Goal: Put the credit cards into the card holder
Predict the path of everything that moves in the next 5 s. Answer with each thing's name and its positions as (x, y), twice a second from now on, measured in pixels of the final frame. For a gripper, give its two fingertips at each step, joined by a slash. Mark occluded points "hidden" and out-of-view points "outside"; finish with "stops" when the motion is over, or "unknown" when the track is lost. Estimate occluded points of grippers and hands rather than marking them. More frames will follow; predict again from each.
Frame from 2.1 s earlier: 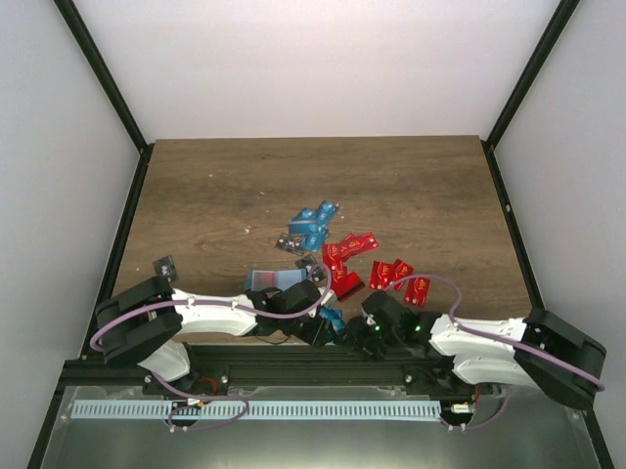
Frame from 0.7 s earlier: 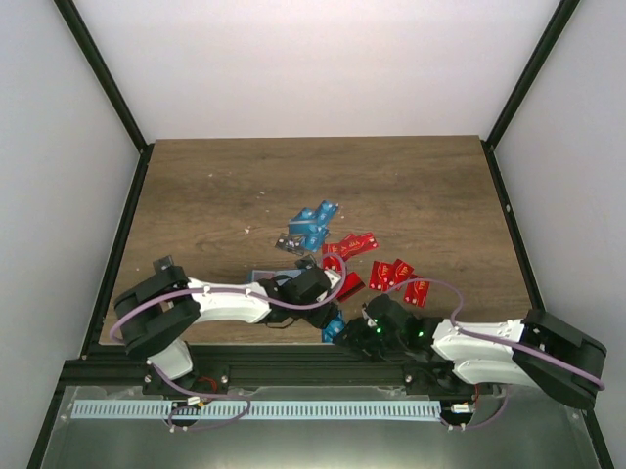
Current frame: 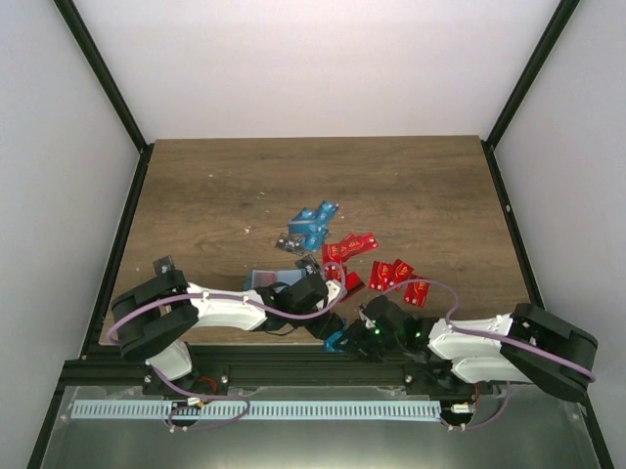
blue credit card: (335, 337) (335, 315) (335, 259) (328, 225) (321, 227) (321, 229) (327, 242) (326, 240) (326, 261) (323, 268) (320, 269)
blue credit card: (335, 337) (334, 315) (335, 259) (330, 223) (323, 225) (321, 232) (320, 275) stops
robot's left gripper: (330, 316)/(343, 327) (323, 308)/(340, 321) (282, 237)/(305, 245) (294, 220)/(305, 227) (304, 220)/(304, 220) (305, 217)/(305, 217) (315, 236)/(315, 236) (315, 231)/(315, 231) (321, 249)/(321, 249) (312, 243)/(324, 254) (306, 262)/(309, 270)
robot's right gripper: (334, 344)/(340, 349) (337, 331)/(337, 331) (339, 264)/(339, 264) (329, 247)/(329, 247) (326, 249)/(326, 249) (325, 244)/(330, 241) (341, 254)/(366, 255) (331, 258)/(351, 247) (333, 265)/(333, 265) stops

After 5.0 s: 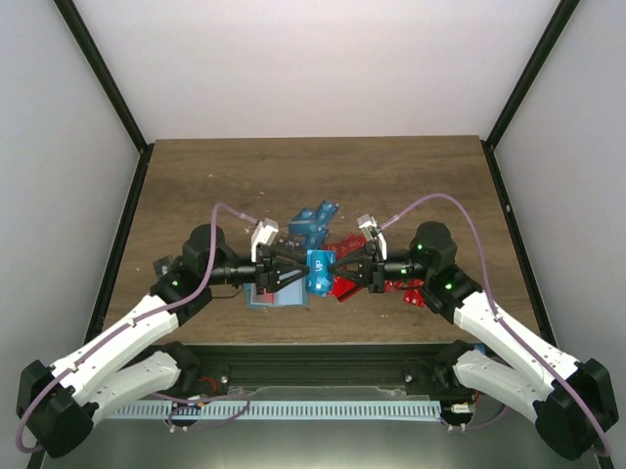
blue credit card: (320, 269) (311, 261) (292, 264) (264, 276) (264, 276) (266, 279) (270, 281) (272, 287) (274, 289) (277, 290) (280, 290)
robot's left gripper: (306, 263)/(309, 270) (313, 270)/(313, 270) (273, 256)/(273, 256) (258, 278)/(258, 278) (262, 279)/(262, 279) (264, 282)/(264, 282) (267, 282)/(267, 282) (269, 288)/(269, 288) (271, 290)/(271, 290) stops
robot's right gripper: (329, 268)/(329, 268) (327, 267)/(327, 267) (320, 265)/(325, 262) (306, 290)/(312, 289) (302, 290)/(307, 290) stops

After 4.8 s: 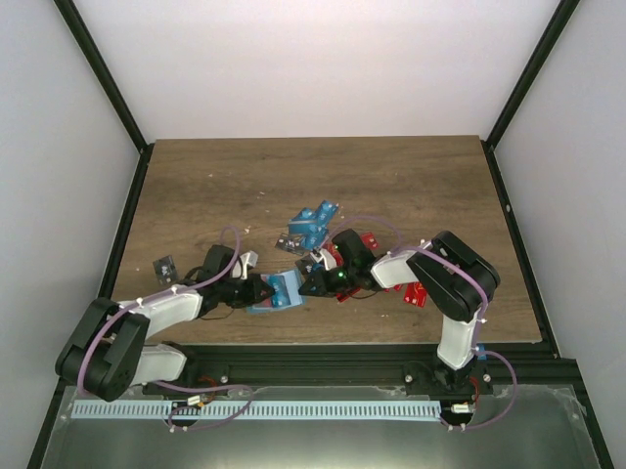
robot's left gripper: (274, 292)/(274, 292) (276, 292)/(276, 292) (282, 291)/(282, 291) (275, 295)/(280, 294) (269, 293)/(274, 292) (274, 296)/(274, 296) (278, 294)/(278, 294) (279, 294)/(279, 294) (262, 283)/(270, 281) (253, 281)/(263, 278) (287, 273)/(300, 273)
robot's right gripper: (300, 291)/(304, 292) (300, 291)/(304, 291) (300, 291)/(303, 292) (301, 290)/(305, 290) (301, 286)/(306, 286) (297, 288)/(302, 288) (292, 290)/(297, 290) (287, 295)/(293, 295) (272, 297)/(277, 297) (253, 303)/(264, 301) (315, 279)/(337, 281)

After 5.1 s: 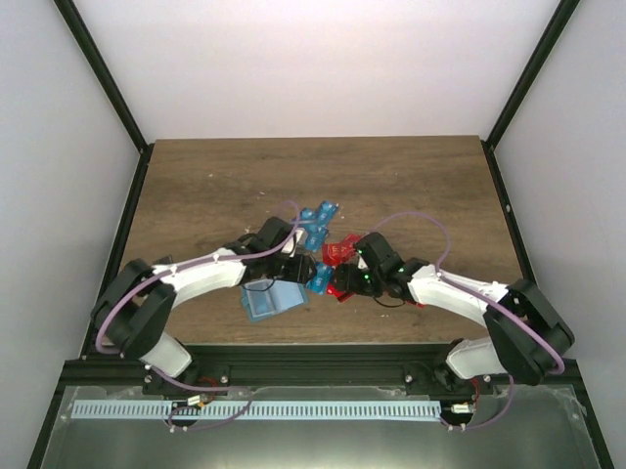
blue credit card: (319, 279) (320, 281) (346, 299) (365, 315) (365, 314) (365, 317) (364, 325) (363, 333) (362, 334) (358, 335) (350, 338)
red credit card with black stripe: (346, 285) (347, 285) (354, 287) (361, 289) (361, 291) (360, 292) hidden hidden (364, 304) hidden (360, 320)
robot's left gripper: (300, 270)/(316, 272) (318, 268)/(338, 275) (341, 291)/(358, 302) (350, 313)/(364, 325) (351, 287)/(366, 298) (358, 264)/(376, 275) (374, 296)/(387, 310) (366, 305)/(381, 319) (354, 297)/(370, 308) (360, 307)/(372, 317) (353, 315)/(364, 322)
robot's right gripper: (330, 280)/(354, 284) (351, 279)/(376, 288) (360, 288)/(384, 298) (363, 310)/(384, 322) (368, 328)/(390, 342) (369, 335)/(393, 350) (369, 337)/(394, 352) (365, 338)/(387, 354) (361, 334)/(379, 350) (360, 328)/(363, 332) (355, 331)/(364, 339)

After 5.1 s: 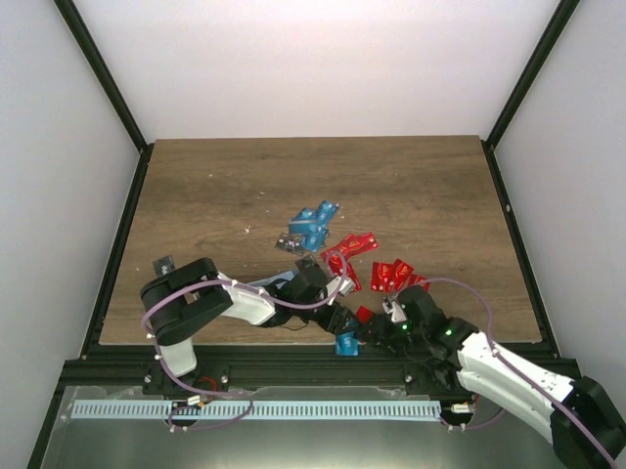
blue credit card: (347, 339) (344, 340) (335, 339) (330, 305) (312, 286) (303, 283) (295, 280) (261, 274) (258, 283) (262, 288) (263, 291)
robot's left gripper: (350, 319)/(361, 326) (350, 321)/(361, 327) (346, 320)/(357, 326) (309, 280)/(327, 289) (290, 282)/(302, 292) (296, 292)/(300, 296) (297, 292)/(297, 292) (257, 273)/(257, 273) (256, 290)/(256, 290) (261, 290)/(261, 290) (262, 293)/(262, 293)
robot's right gripper: (355, 335)/(366, 345) (347, 345)/(361, 355) (341, 349)/(342, 349) (333, 315)/(333, 315) (318, 301)/(318, 301) (314, 305)/(314, 305) (313, 307)/(313, 301) (295, 280)/(309, 274) (289, 281)/(304, 279) stops

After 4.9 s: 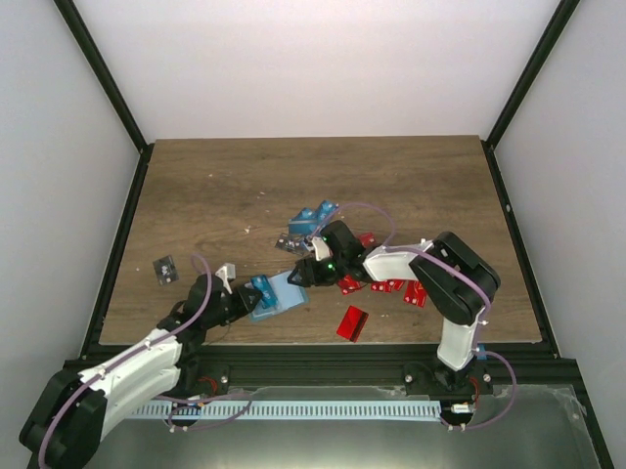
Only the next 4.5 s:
blue credit card: (263, 291) (265, 292) (267, 294) (270, 295) (274, 295) (279, 295) (283, 295) (286, 294) (287, 294) (283, 298)
robot's left gripper: (262, 293)/(262, 293) (264, 293)/(264, 293) (264, 295)/(264, 295) (267, 298)/(267, 298) (272, 297)/(272, 297) (276, 297)/(276, 297) (279, 295)/(280, 295) (282, 295)/(282, 295) (280, 297)/(284, 294) (269, 299)/(286, 291)

